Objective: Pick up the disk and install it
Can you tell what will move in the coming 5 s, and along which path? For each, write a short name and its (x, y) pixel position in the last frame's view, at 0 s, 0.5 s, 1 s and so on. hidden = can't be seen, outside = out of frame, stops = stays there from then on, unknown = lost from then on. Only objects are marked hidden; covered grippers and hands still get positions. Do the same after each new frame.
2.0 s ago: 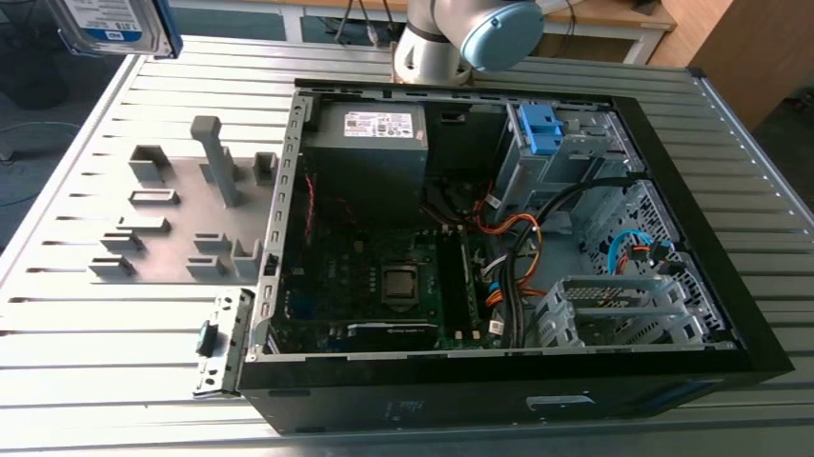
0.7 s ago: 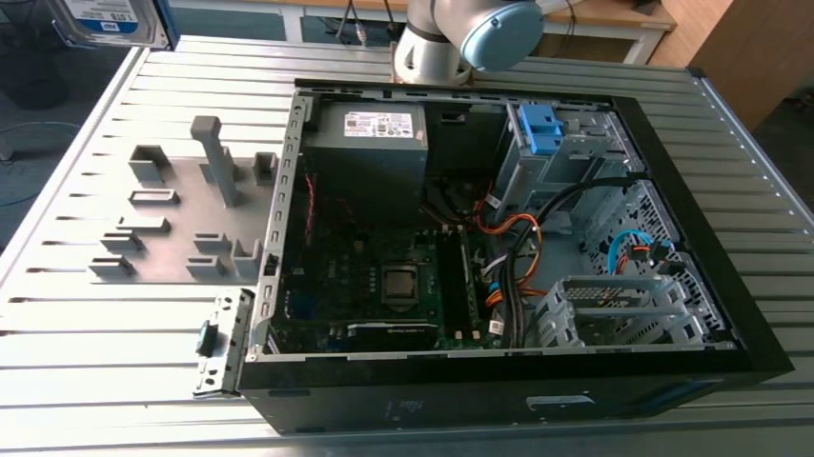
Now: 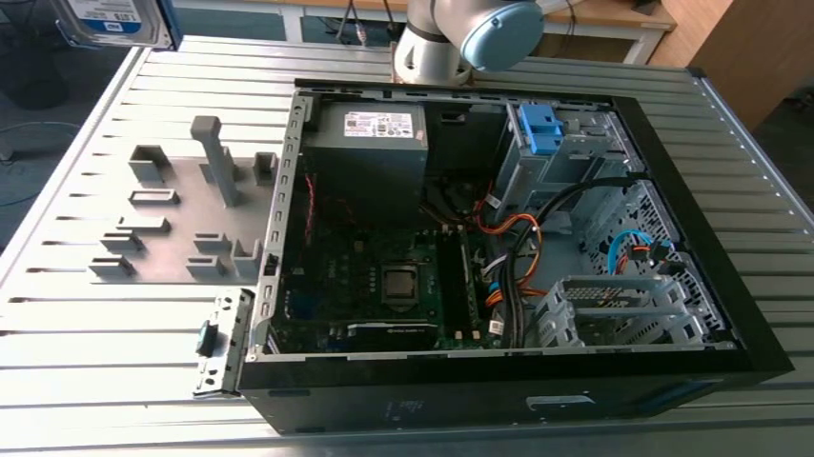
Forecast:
hard disk in blue caddy: (118, 22) (121, 22) (126, 23) (131, 23) (136, 23) (140, 23) (145, 23) (150, 23) (155, 23) (160, 23) (165, 24)

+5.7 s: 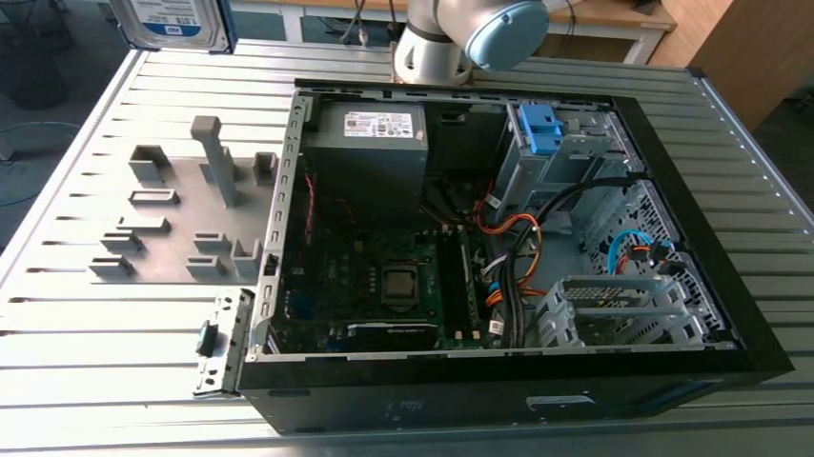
hard disk in blue caddy: (172, 24) (178, 24) (184, 24) (190, 24) (196, 24) (201, 24) (206, 25) (210, 25) (215, 25) (220, 25) (224, 25)

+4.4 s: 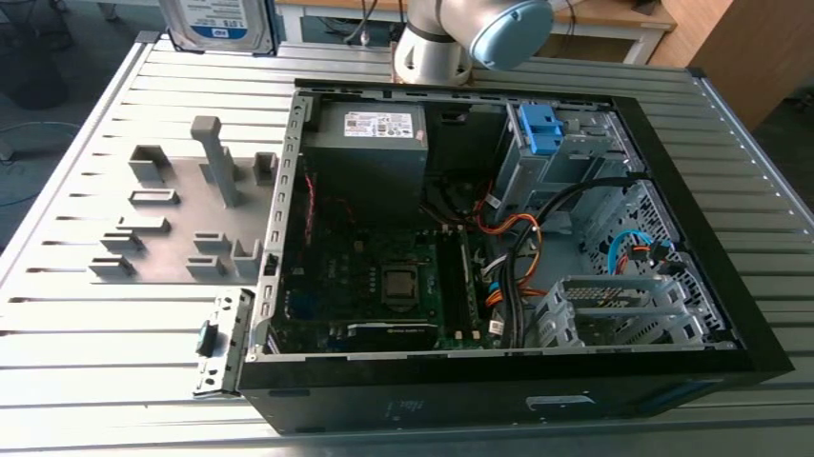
hard disk in blue caddy: (219, 25) (223, 25) (227, 25) (231, 25) (235, 25) (241, 25) (251, 26) (260, 26) (270, 27) (277, 27) (283, 27)

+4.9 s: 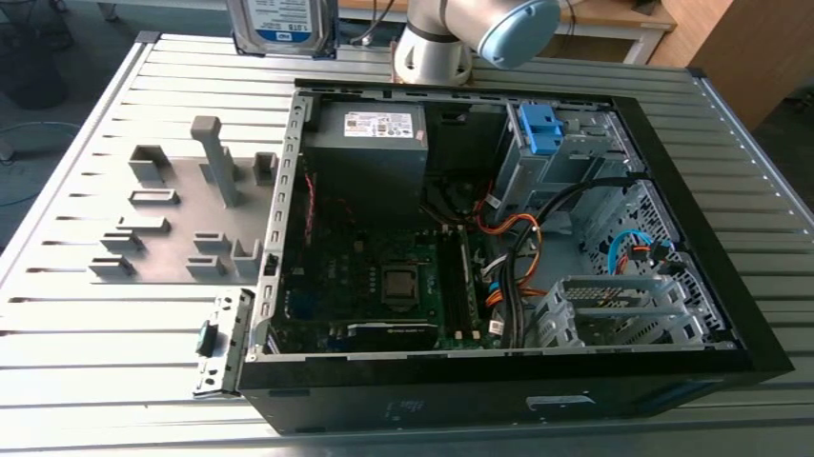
hard disk in blue caddy: (282, 27) (288, 27) (293, 27) (299, 27) (302, 27) (306, 27) (310, 27) (315, 28) (319, 28) (323, 28) (328, 28)

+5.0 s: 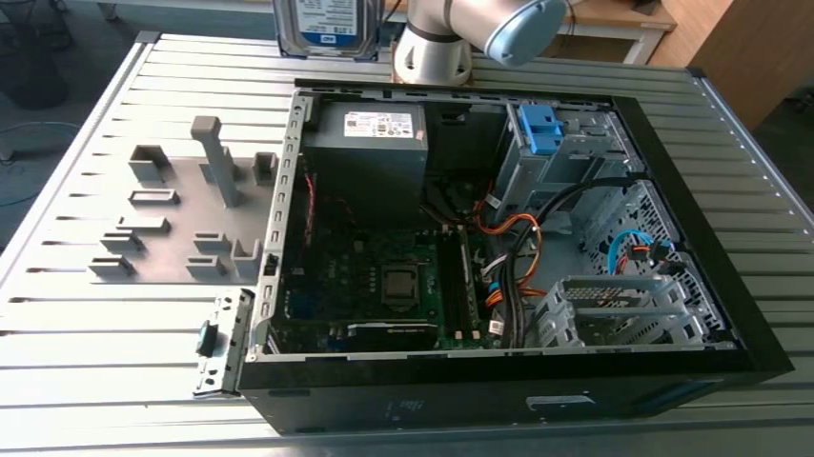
hard disk in blue caddy: (328, 28) (333, 28) (338, 28) (345, 28) (349, 28) (354, 29) (358, 29) (362, 29) (367, 29) (371, 29) (376, 29)

